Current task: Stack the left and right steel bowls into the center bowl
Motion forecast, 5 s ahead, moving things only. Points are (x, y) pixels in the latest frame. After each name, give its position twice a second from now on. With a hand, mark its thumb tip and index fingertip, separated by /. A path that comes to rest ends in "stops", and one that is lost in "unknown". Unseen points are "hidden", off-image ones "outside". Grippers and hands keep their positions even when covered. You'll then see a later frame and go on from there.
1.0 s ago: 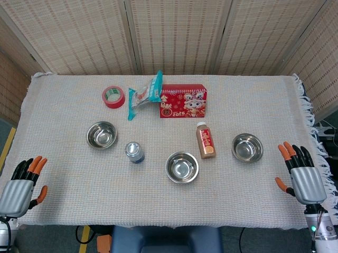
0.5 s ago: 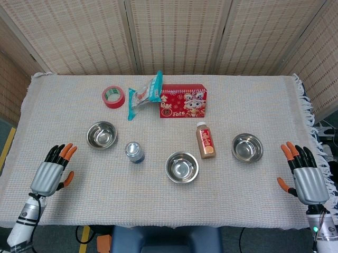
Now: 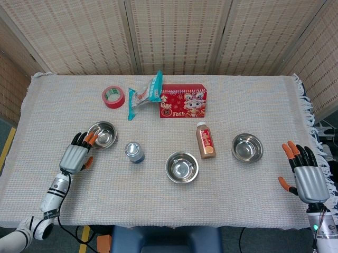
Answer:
steel bowl: (101, 135) (102, 134) (101, 126) (116, 129) (149, 145) (172, 158) (184, 166) stops
left robot hand: (92, 158)/(97, 135) (98, 149)/(100, 140) (97, 139)/(98, 131) (112, 145)/(113, 139) (142, 161)/(144, 155) (164, 172)/(167, 164) (175, 174)/(185, 160) (144, 173)/(156, 153) (81, 174)/(83, 150) (54, 173)/(53, 147) (53, 173)/(52, 147)
right robot hand: (279, 177)/(283, 144) (280, 177)/(285, 143) (280, 178)/(285, 145) (279, 181)/(283, 147) (288, 188)/(297, 153) (310, 200)/(330, 162) (320, 201)/(337, 164) (307, 196)/(324, 159) (256, 180)/(251, 160) (243, 164)/(242, 147) (247, 163)/(247, 152)

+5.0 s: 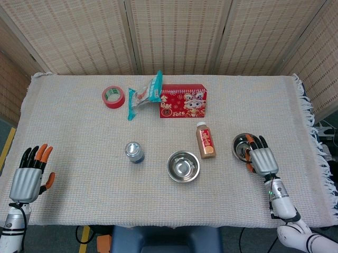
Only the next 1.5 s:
steel bowl: (247, 148) (239, 144) (191, 158) (183, 166)
left robot hand: (53, 173)/(52, 147) (52, 173)/(50, 147) (46, 172)/(42, 146) (45, 173)/(42, 147)
right robot hand: (247, 163)/(247, 152) (240, 161)/(239, 151) (198, 173)/(194, 163) (206, 180)/(191, 154)

